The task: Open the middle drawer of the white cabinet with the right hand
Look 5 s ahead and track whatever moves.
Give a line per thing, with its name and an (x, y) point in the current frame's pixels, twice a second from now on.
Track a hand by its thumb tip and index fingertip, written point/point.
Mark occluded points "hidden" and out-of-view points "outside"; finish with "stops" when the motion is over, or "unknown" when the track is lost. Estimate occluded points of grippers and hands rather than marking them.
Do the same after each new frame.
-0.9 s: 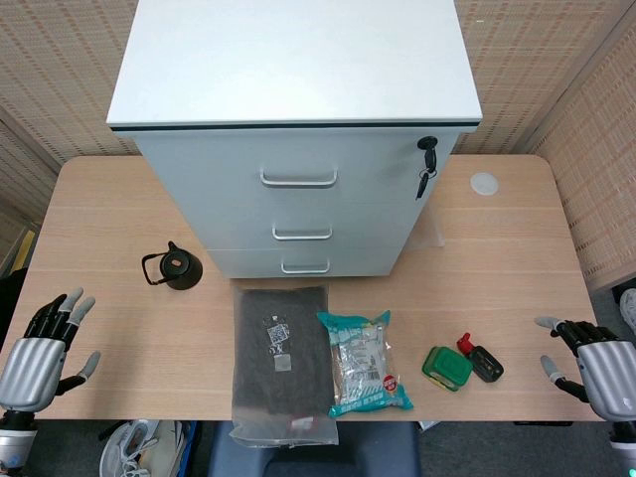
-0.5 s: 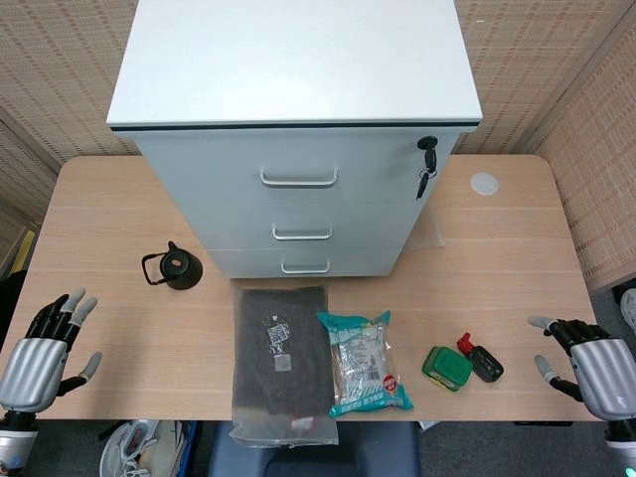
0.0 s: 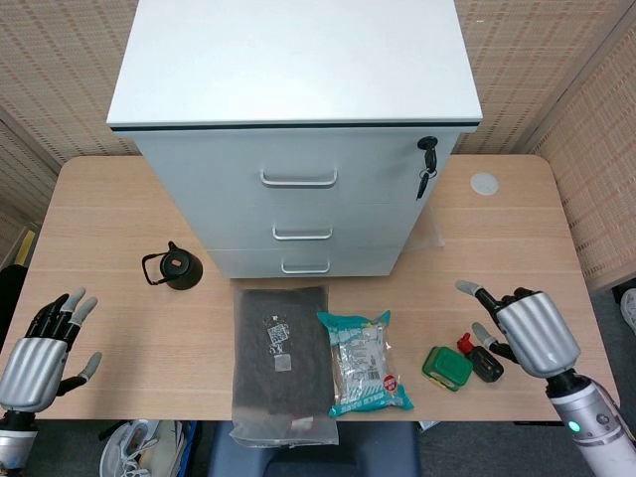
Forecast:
white middle drawer: (301, 227) (301, 227) (301, 227) (301, 227) (301, 227) (301, 232) (301, 237) (301, 243) (301, 251) (301, 261) (301, 268)
right robot hand: (475, 325)/(458, 284) (400, 292)/(372, 245) (357, 281)/(319, 237) (348, 277)/(311, 234) (343, 277)/(309, 233) (346, 283)/(311, 241) (351, 295)/(315, 253) (353, 309)/(316, 266) (351, 325)/(314, 283) (347, 347)/(309, 305) (347, 365)/(308, 320)

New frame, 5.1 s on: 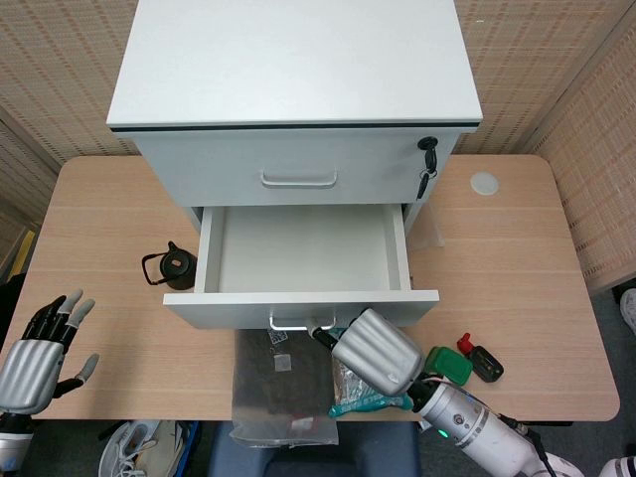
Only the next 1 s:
right robot hand: (347, 369)/(308, 323) (347, 375)/(307, 326) (445, 348)/(419, 300)

